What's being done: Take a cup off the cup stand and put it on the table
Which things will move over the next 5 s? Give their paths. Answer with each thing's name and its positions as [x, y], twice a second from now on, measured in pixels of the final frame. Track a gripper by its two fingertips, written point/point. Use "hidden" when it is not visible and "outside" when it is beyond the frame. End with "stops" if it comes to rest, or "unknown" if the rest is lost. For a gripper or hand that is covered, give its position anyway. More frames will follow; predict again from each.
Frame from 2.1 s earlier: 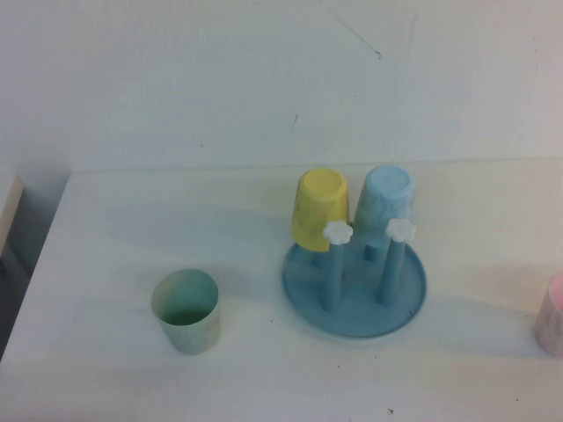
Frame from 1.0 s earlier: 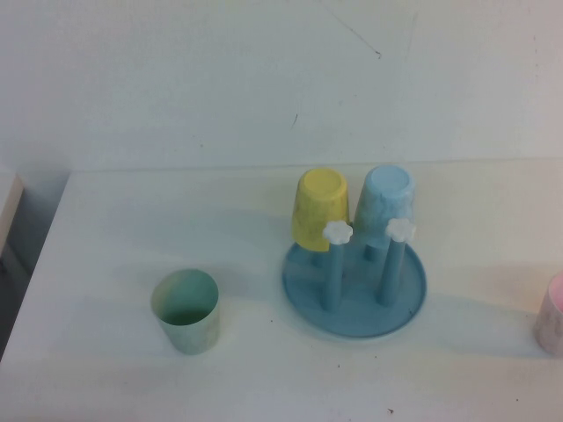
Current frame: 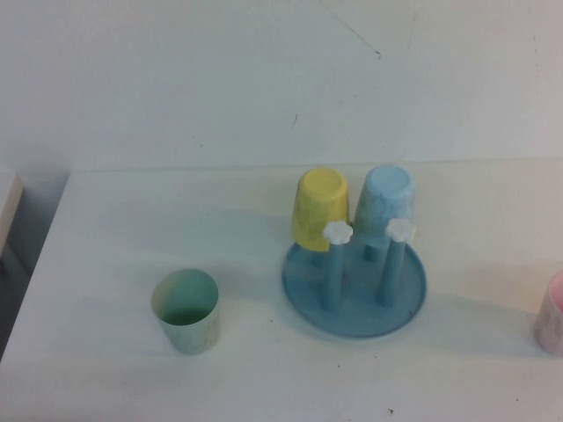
light blue cup: [384, 206] [384, 206] [384, 206] [384, 206] [384, 206] [384, 206] [384, 206] [383, 204] [384, 181] [408, 119] [422, 179]
blue cup stand with pegs: [355, 274] [355, 274] [355, 274] [355, 274] [355, 274] [355, 274] [355, 274] [354, 272] [352, 266] [356, 259] [356, 259]
yellow cup: [321, 209] [321, 209] [321, 209] [321, 209] [321, 209] [321, 209] [321, 209] [320, 207] [318, 203] [323, 197] [324, 197]
robot's right gripper: outside outside outside [501, 218]/[501, 218] [402, 198]/[424, 173] [385, 179]/[408, 149] [382, 201]/[402, 172] [379, 209]/[398, 181] [379, 197]/[398, 169] [400, 106]/[429, 76] [462, 316]/[481, 303]

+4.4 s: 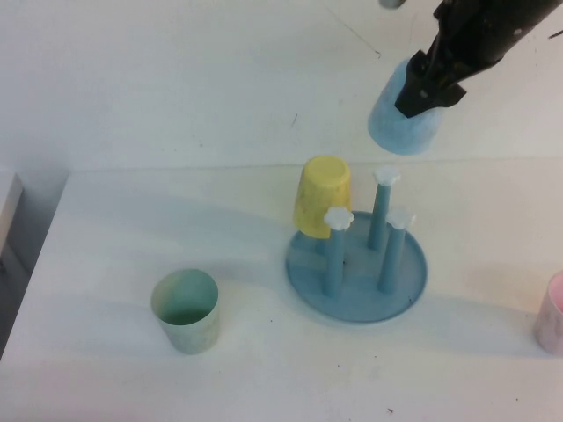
light blue cup: [406, 107] [419, 167] [433, 227] [445, 274] [444, 276] [444, 277] [444, 277] [442, 278] [439, 281] [440, 279] [451, 261]
robot's left gripper: outside outside outside outside outside outside [89, 402]/[89, 402] [213, 353]/[213, 353] [321, 279]/[340, 305] [405, 283]/[426, 310] [465, 274]/[476, 284]
robot's right gripper: [404, 110]/[432, 79] [457, 282]/[477, 261] [463, 279]/[466, 306] [475, 249]/[471, 308] [475, 249]/[471, 309] [474, 252]/[471, 310] [474, 252]/[473, 309] [471, 253]/[468, 310] [469, 254]/[465, 312] [468, 255]/[462, 314] [476, 236]/[471, 289]

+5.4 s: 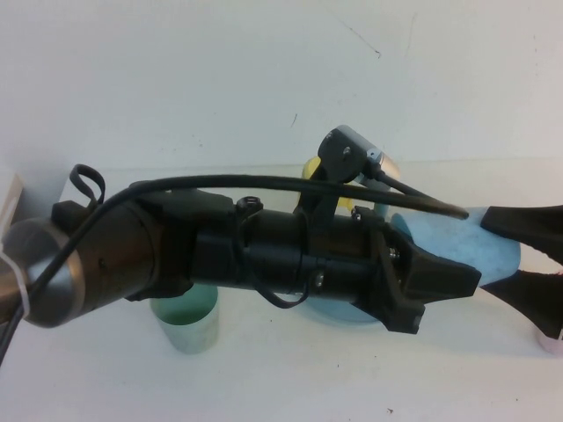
light blue cup: [457, 247] [457, 248] [466, 250] [444, 256] [315, 284] [235, 348] [245, 344] [251, 342] stops
robot's left gripper: [477, 282]/[480, 284] [476, 284]/[479, 287] [477, 287]/[479, 289] [461, 291]/[463, 293] [301, 322]/[303, 324] [240, 391]/[240, 393] [251, 372]/[252, 374] [251, 356]/[261, 390] [304, 288]/[311, 299] [291, 321]/[291, 322] [209, 412]/[209, 412]
robot's right gripper: [479, 229]/[475, 275] [478, 231]/[476, 273] [478, 232]/[477, 270] [464, 267]/[465, 292] [509, 239]/[512, 262] [509, 240]/[519, 260] stops

